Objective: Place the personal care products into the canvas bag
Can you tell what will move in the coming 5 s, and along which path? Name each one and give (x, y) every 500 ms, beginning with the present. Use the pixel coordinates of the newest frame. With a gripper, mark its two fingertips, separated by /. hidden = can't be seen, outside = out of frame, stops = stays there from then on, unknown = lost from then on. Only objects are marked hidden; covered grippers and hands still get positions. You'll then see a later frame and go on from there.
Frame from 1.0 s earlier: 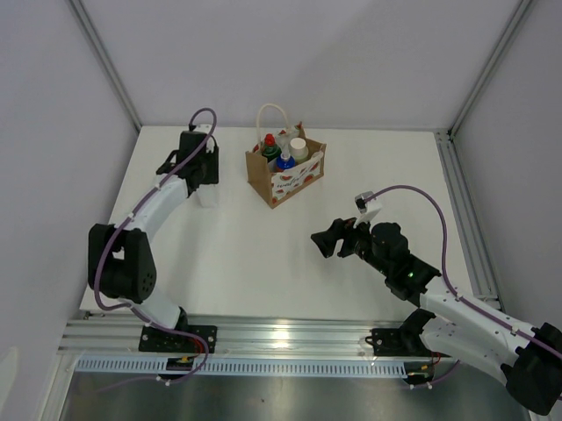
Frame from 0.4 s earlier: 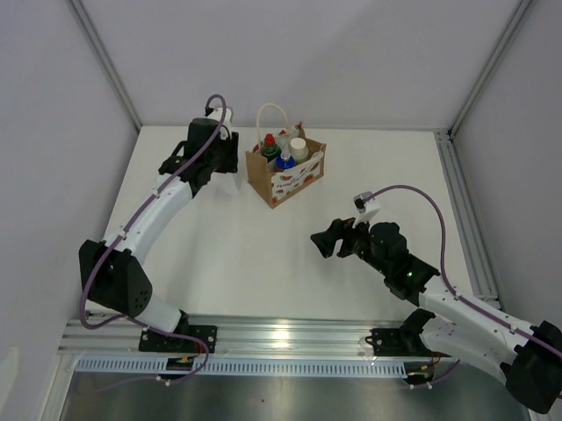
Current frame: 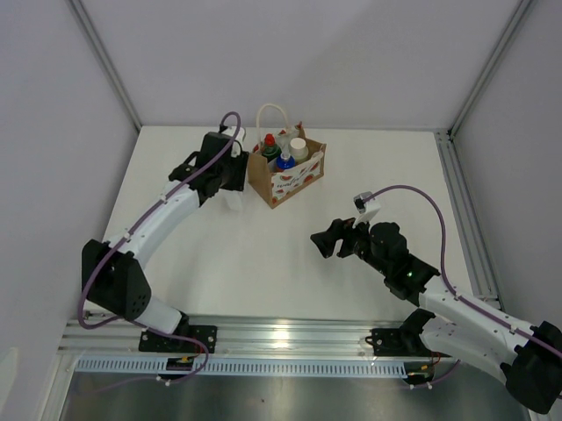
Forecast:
white bottle with dark cap: (234, 193) (248, 211) (260, 238) (266, 237) (266, 237) (266, 237) (268, 217) (274, 161) (279, 111) (291, 121) (287, 118)
robot's left gripper: (227, 177)/(242, 180) (239, 197)/(254, 202) (255, 219)/(269, 226) (259, 210)/(281, 220) (260, 214)/(282, 223) (263, 217)/(278, 223) (259, 217)/(273, 221) (260, 137)/(277, 142) (277, 83)/(294, 91) (290, 103)/(303, 112) (288, 92)/(301, 101)

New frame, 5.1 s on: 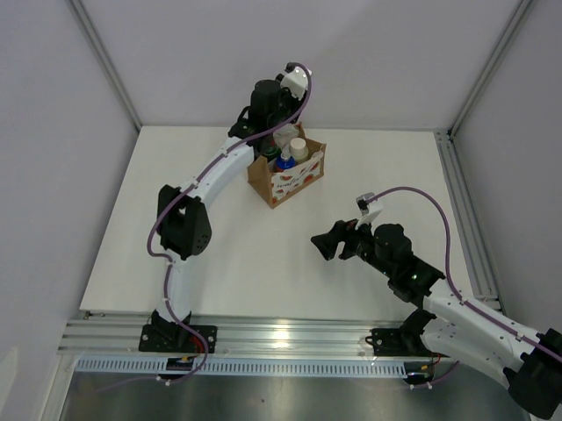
white bottle with dark cap: (286, 118) (288, 124) (287, 131) (287, 136) (288, 142) stops
robot's left gripper: (288, 93)/(301, 101) (292, 104)/(304, 113) (288, 107)/(300, 115) (287, 110)/(299, 117) (288, 120)/(300, 127) (288, 120)/(300, 127) (287, 118)/(301, 127) (276, 111)/(300, 123) (254, 171)/(283, 182) (249, 225)/(277, 239) (248, 224)/(275, 239)
robot's right gripper: (312, 238)/(332, 230) (312, 238)/(332, 230) (312, 238)/(331, 231) (311, 239)/(331, 231) (311, 239)/(330, 232) (311, 240)/(329, 232) (311, 240)/(329, 232) (311, 238)/(331, 231) (324, 227)/(346, 221) (316, 229)/(338, 223) (318, 224)/(341, 219)

